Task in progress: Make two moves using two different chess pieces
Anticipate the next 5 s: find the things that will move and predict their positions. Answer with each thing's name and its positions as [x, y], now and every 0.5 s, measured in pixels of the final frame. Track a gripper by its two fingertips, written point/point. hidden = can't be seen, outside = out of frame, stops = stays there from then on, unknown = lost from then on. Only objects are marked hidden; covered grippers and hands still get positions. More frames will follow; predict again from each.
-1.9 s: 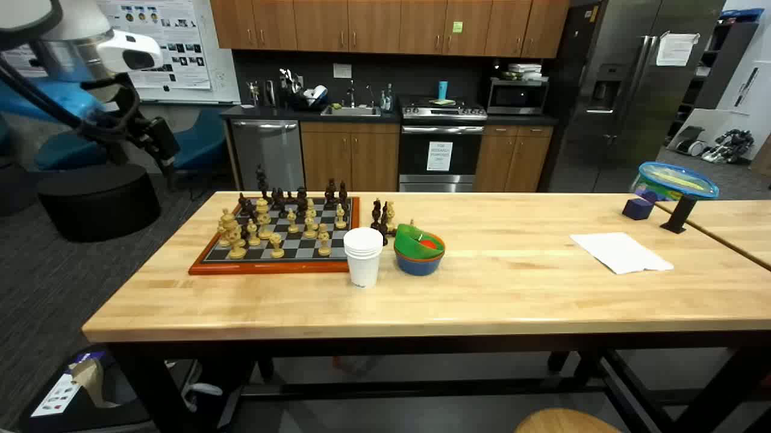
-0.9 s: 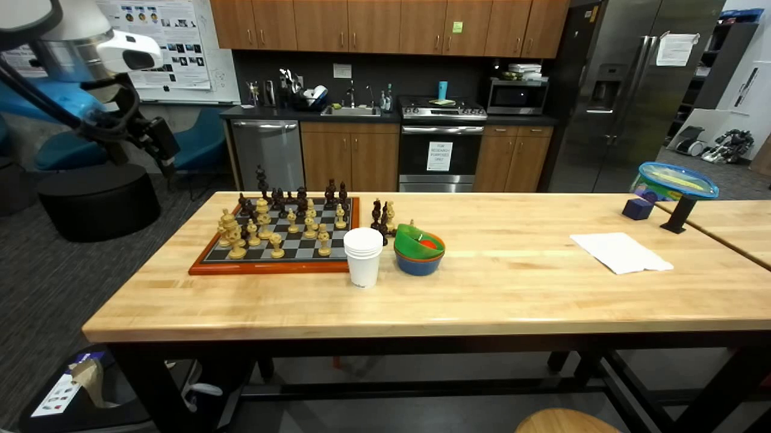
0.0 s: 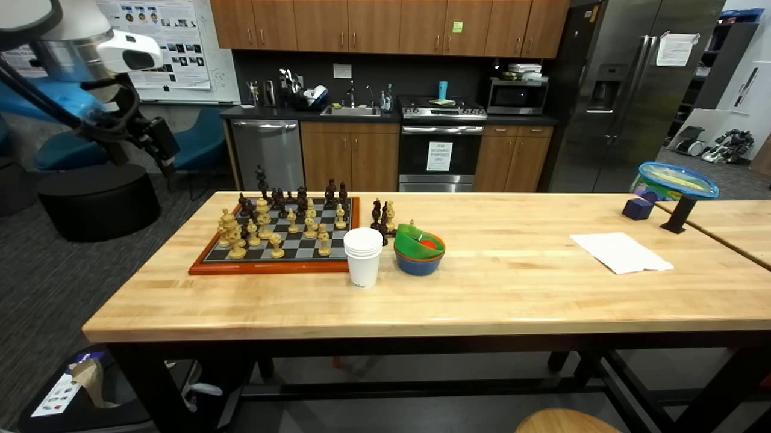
gripper: [171, 177]/[127, 166] [171, 177]/[127, 166] [171, 177]/[127, 166] [171, 177]/[127, 166] [171, 177]/[127, 166] [171, 177]/[127, 166] [170, 174]/[124, 167] [178, 157]/[134, 159] [208, 151]/[168, 157] [226, 150]/[189, 158] [225, 150]/[187, 157]

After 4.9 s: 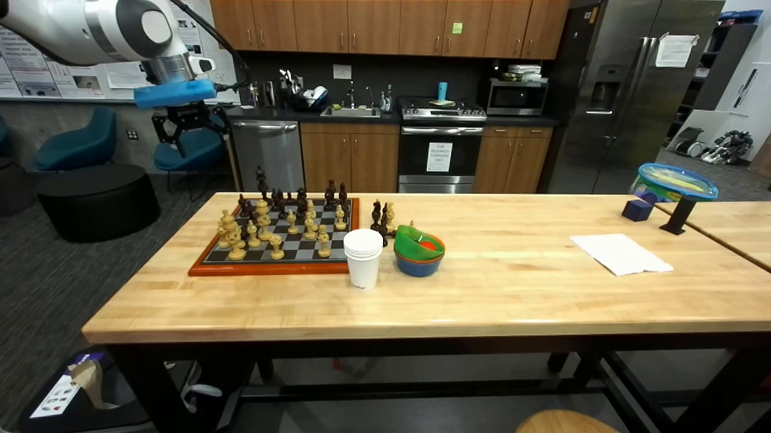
gripper: [225, 150]/[187, 157] [225, 150]/[187, 157] [225, 150]/[187, 157] [227, 151]/[189, 159] [242, 157]/[206, 165] [248, 162]/[214, 169] [247, 160]/[213, 167] [265, 166]/[232, 175] [276, 181]/[242, 189] [281, 187]/[247, 195] [290, 188]/[258, 196]

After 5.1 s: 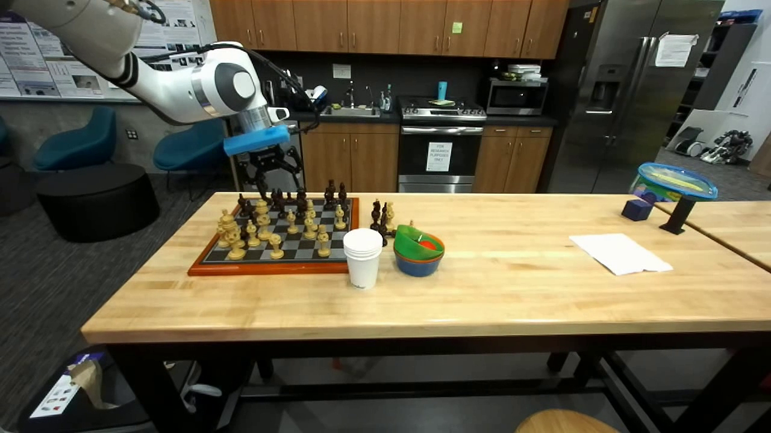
gripper: [297, 188]/[265, 196] [314, 189]/[284, 199] [319, 189]/[290, 199] [322, 189]/[292, 199] [324, 192]/[295, 202] [326, 194]/[297, 204] [327, 193]/[298, 203] [327, 193]/[299, 203] [325, 195]/[297, 203] [325, 195]/[296, 204] [321, 191]/[291, 199]

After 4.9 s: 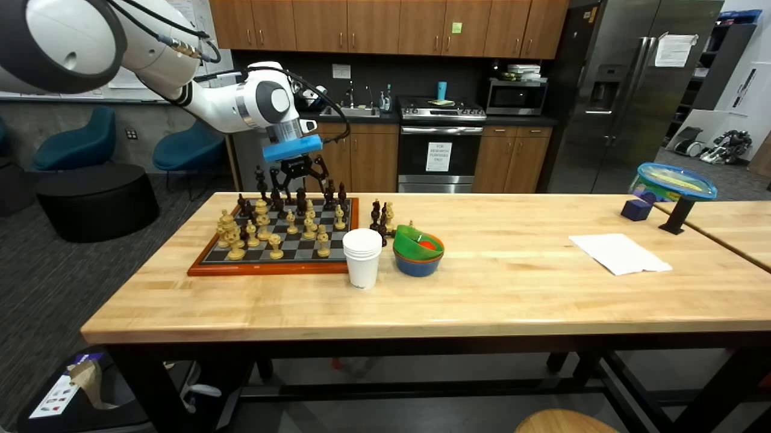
light wooden chess bishop: [311, 215] [311, 215] [311, 215] [311, 215] [311, 215] [311, 215] [311, 215] [311, 215] [310, 215] [310, 215] [312, 198]
gripper: [322, 193]/[293, 201] [314, 185]/[283, 192] [291, 179]/[258, 183] [282, 189]/[249, 191] [295, 193]/[262, 194] [310, 196]/[278, 197] [317, 201]/[285, 202] [319, 204]/[291, 204] [312, 206]/[302, 206] [312, 207]/[306, 207] [316, 191]/[310, 191]

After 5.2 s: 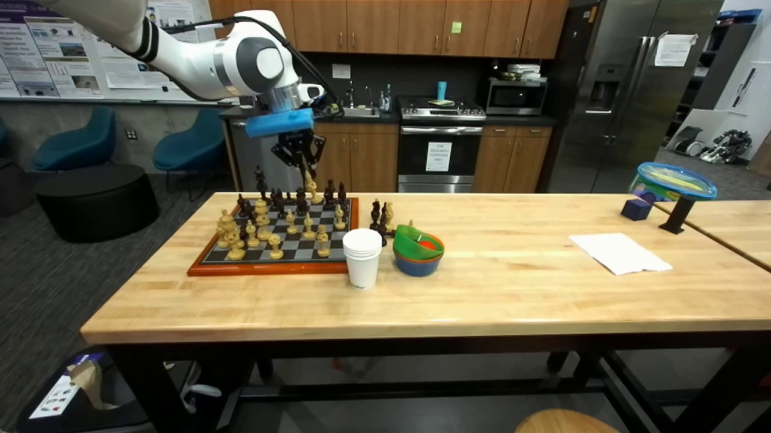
light wooden chess bishop: [313, 189] [325, 178] [337, 168] [346, 163] [351, 170] [355, 177] [360, 184] [365, 191] [364, 199] stops
gripper: [314, 179]/[308, 180] [313, 178]/[307, 179] [335, 152]/[328, 154] [347, 154]/[341, 156] [354, 164]/[348, 165] [355, 167]/[349, 168] [360, 174]/[355, 175] [365, 182]/[360, 183] [371, 186]/[361, 188] [378, 189]/[365, 191] [378, 175]/[364, 177]

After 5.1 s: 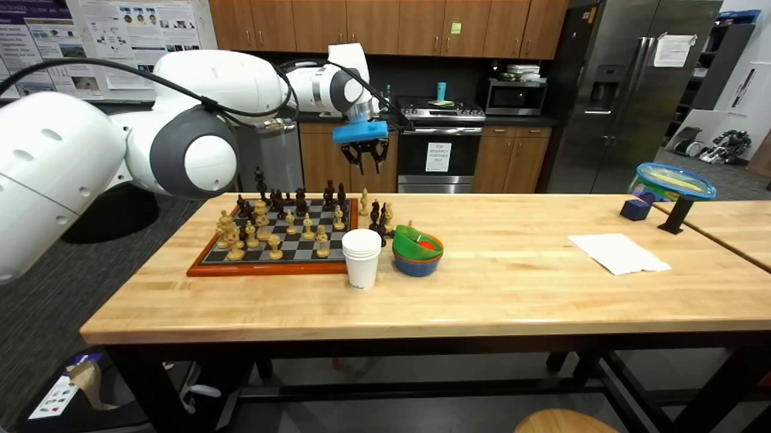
gripper: [378, 171]/[363, 173] [368, 155]/[354, 156] [344, 144]/[324, 143] [322, 159]/[290, 153] [318, 166]/[285, 159] [311, 165]/[278, 159] [297, 170]/[264, 164] [287, 182]/[256, 176] [287, 191]/[257, 185] [291, 200]/[261, 193] [292, 200]/[264, 194]

